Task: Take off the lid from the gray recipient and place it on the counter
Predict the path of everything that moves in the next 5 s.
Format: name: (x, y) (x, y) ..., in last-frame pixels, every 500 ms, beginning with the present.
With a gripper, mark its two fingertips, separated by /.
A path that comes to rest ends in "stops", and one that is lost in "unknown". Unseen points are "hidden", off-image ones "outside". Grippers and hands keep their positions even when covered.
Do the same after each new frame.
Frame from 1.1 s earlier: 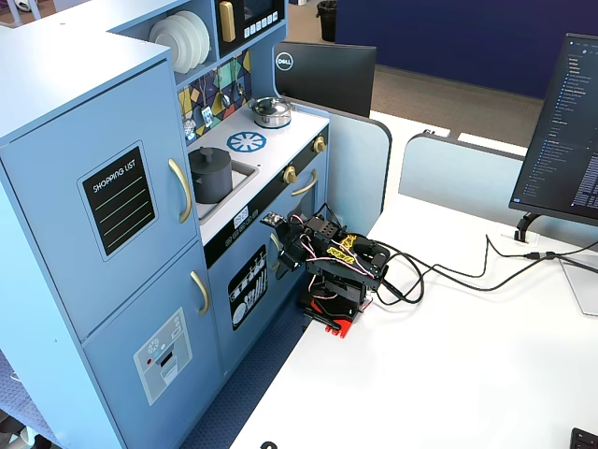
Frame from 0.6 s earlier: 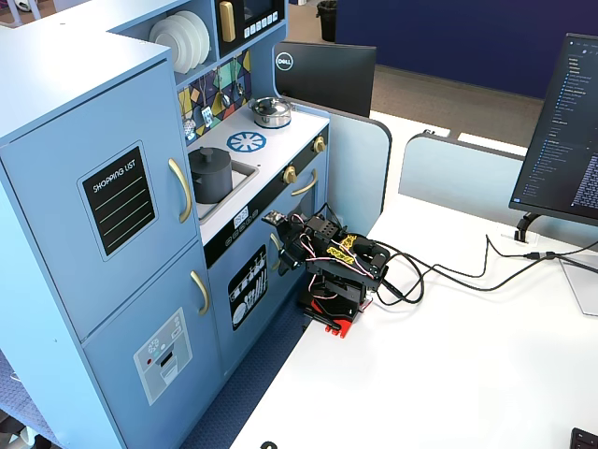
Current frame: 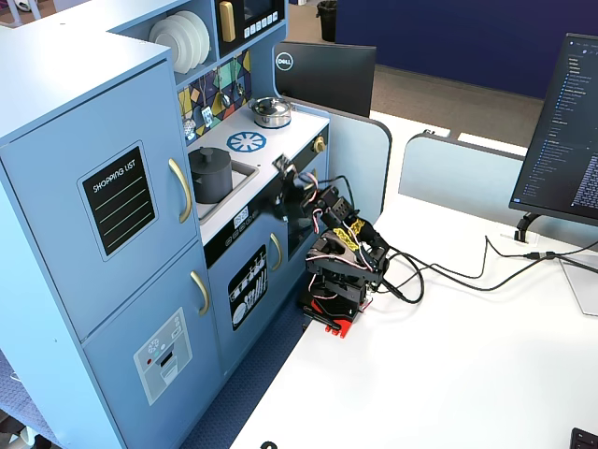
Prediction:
gray pot lid: (209, 159) (209, 159) (209, 159) (210, 157) (211, 145) (225, 137) (259, 137) (261, 147) stops
black robot gripper: (250, 212)/(254, 208) (226, 165)/(239, 154) (205, 162)/(220, 150) (195, 161)/(202, 148) (200, 145)/(205, 137) (217, 135)/(222, 131) (252, 135)/(258, 131) (252, 143)/(259, 139) (252, 150)/(261, 143) (246, 142)/(266, 140) (259, 185)/(270, 179)

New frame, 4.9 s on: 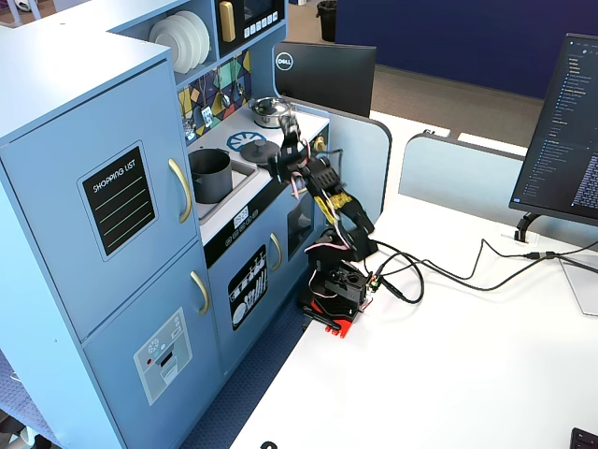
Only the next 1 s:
black robot gripper: (256, 166)/(269, 159) (272, 261)/(275, 258) (278, 279)/(280, 277)

